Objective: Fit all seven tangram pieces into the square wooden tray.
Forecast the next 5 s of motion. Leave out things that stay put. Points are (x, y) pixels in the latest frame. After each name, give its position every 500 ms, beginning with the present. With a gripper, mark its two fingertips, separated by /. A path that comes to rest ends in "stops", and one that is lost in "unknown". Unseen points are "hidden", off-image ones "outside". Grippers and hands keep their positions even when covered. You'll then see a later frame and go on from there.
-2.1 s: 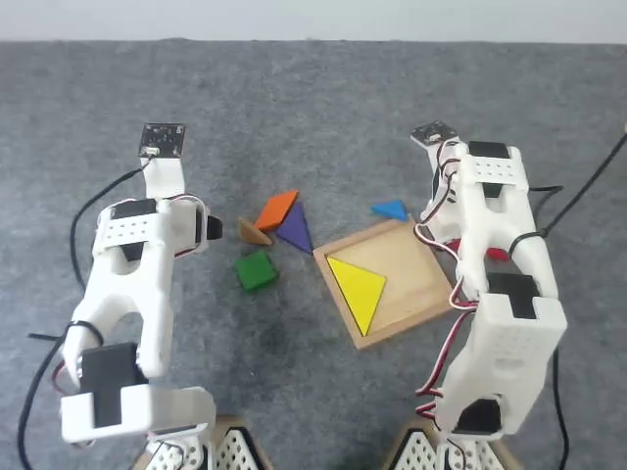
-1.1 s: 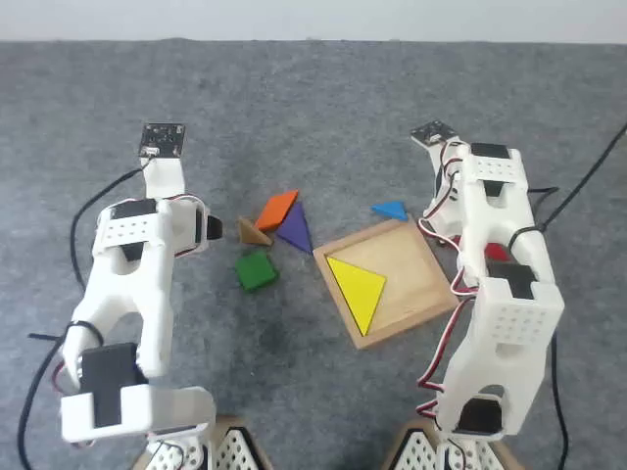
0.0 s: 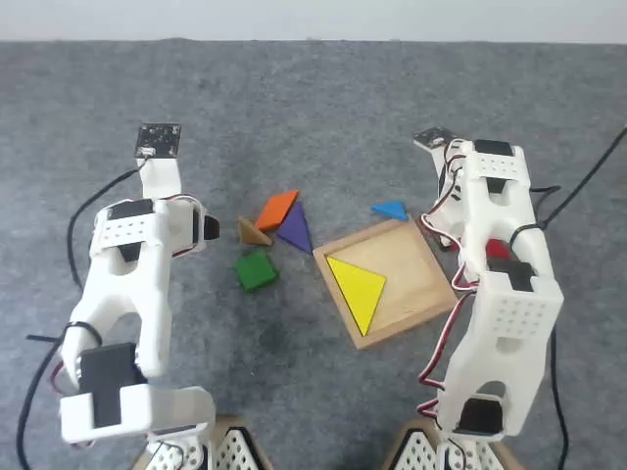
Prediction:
right gripper: (449, 248)/(488, 222) (448, 248)/(489, 221) (452, 248)/(492, 221) (454, 252)/(494, 224) (460, 256)/(498, 226) (465, 257)/(501, 226) (461, 254)/(497, 224) (454, 249)/(491, 221) (452, 244)/(489, 217) stops

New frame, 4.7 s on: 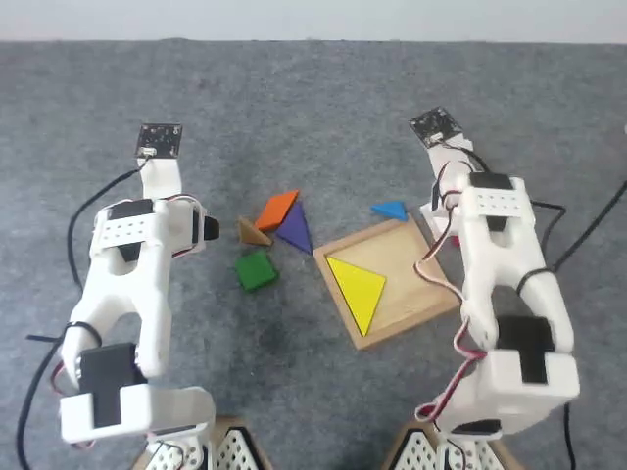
right gripper: (454, 239)/(488, 220) (451, 241)/(487, 220) (449, 243)/(486, 219) (447, 246)/(485, 218) (448, 246)/(488, 219) (449, 246)/(490, 220) (450, 243)/(492, 220) (451, 240)/(494, 219) (452, 239)/(495, 218) (456, 227)/(498, 207) (455, 224)/(497, 202)

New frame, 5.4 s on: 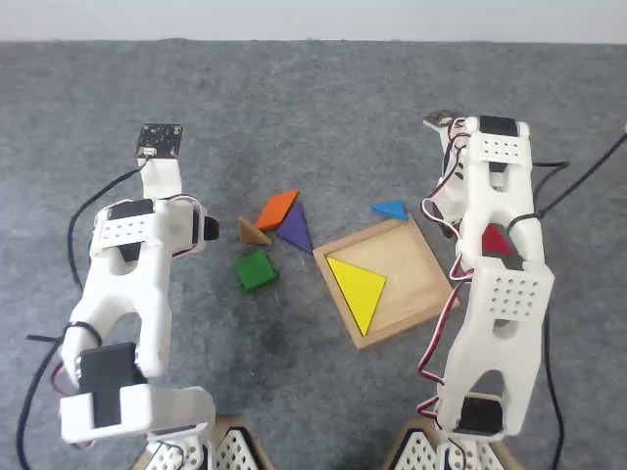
large red triangle: (484, 234) (485, 234) (489, 234) (487, 231) (475, 211) (421, 230) (391, 243) (383, 248) (380, 249) (378, 249) (371, 249)
right gripper: (451, 233)/(490, 208) (453, 241)/(493, 214) (460, 237)/(500, 213) (457, 232)/(495, 209) (443, 211)/(480, 188) (392, 237)/(425, 208) (375, 261)/(390, 220) (383, 273)/(372, 227) (389, 275)/(367, 230) (388, 274)/(366, 229) (375, 264)/(368, 226)

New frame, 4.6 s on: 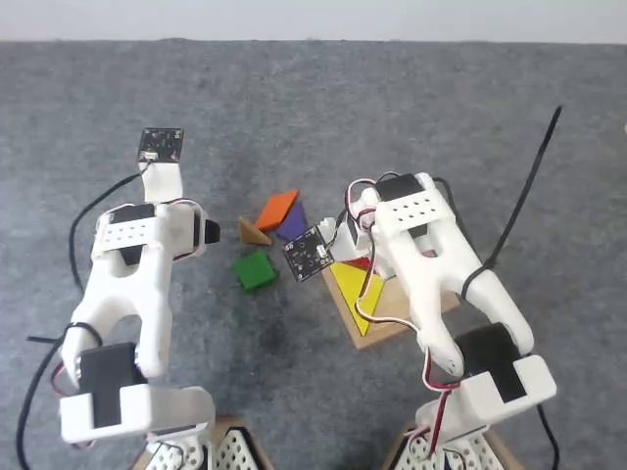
large red triangle: (377, 250) (371, 248) (368, 247) (370, 248) (371, 252) (371, 252) (371, 253) (371, 253) (368, 253) (362, 254) (362, 254)
square wooden tray: (386, 281) (386, 281) (386, 281) (386, 281) (386, 281) (386, 281) (386, 281) (385, 281) (380, 282) (369, 284) (369, 284)
large yellow triangle: (359, 290) (359, 290) (359, 290) (359, 290) (359, 290) (359, 290) (359, 290) (357, 290) (350, 289) (338, 288) (338, 288)
left gripper: (186, 244)/(176, 244) (186, 244)/(176, 244) (186, 244)/(176, 244) (186, 244)/(176, 244) (186, 244)/(176, 244) (186, 244)/(176, 244) (189, 246)/(179, 246) (192, 249)/(182, 248) (192, 249)/(182, 248) (199, 245)/(189, 244) (237, 231)/(226, 229)
right gripper: (388, 274)/(365, 228) (370, 261)/(367, 226) (346, 247)/(362, 225) (356, 249)/(371, 228) (371, 254)/(384, 236) (412, 250)/(429, 237) (438, 264)/(456, 255) (454, 280)/(471, 273) (443, 284)/(460, 275) (440, 291)/(457, 285) (458, 300)/(474, 295)

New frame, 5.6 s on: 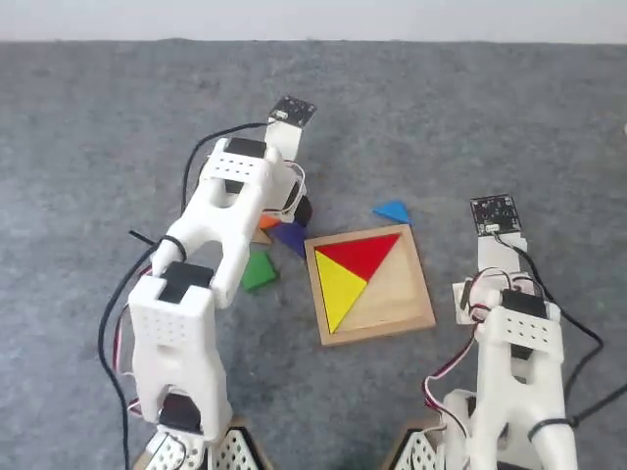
orange parallelogram: (276, 211) (275, 209) (274, 207) (275, 207) (273, 205) (263, 198) (257, 195) (254, 195) (249, 194) (246, 193) (241, 194)
left gripper: (281, 214)/(269, 211) (262, 202)/(248, 199) (243, 190)/(227, 186) (269, 205)/(248, 199) (277, 213)/(252, 205) (254, 198)/(227, 190) (257, 198)/(230, 189) (265, 200)/(238, 191) (256, 190)/(232, 181) (256, 192)/(231, 183) (251, 197)/(228, 189)

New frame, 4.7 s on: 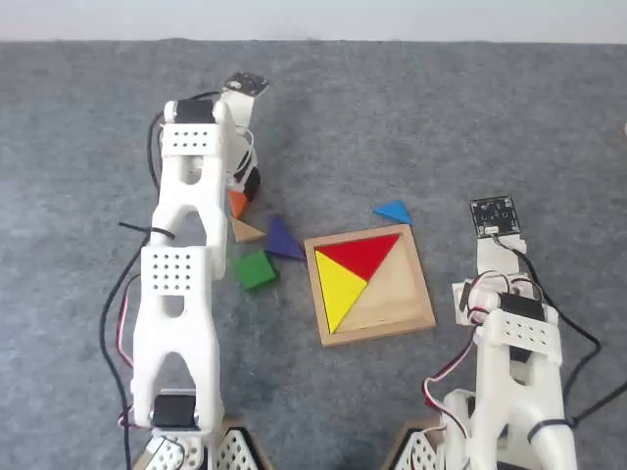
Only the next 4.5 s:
orange parallelogram: (241, 194) (241, 194) (238, 184) (235, 181) (233, 186) (237, 187) (241, 193) (255, 193) (247, 220) (240, 247)
small brown triangle: (245, 232) (245, 232) (245, 232) (245, 232) (245, 232) (245, 232) (247, 233) (261, 237) stops
left gripper: (250, 195)/(227, 187) (252, 199)/(228, 190) (246, 180)/(225, 173) (245, 180)/(223, 171) (241, 189)/(220, 173) (242, 199)/(221, 178) (250, 200)/(230, 190) (265, 195)/(245, 186) (258, 222)/(239, 211) (251, 249)/(232, 236)

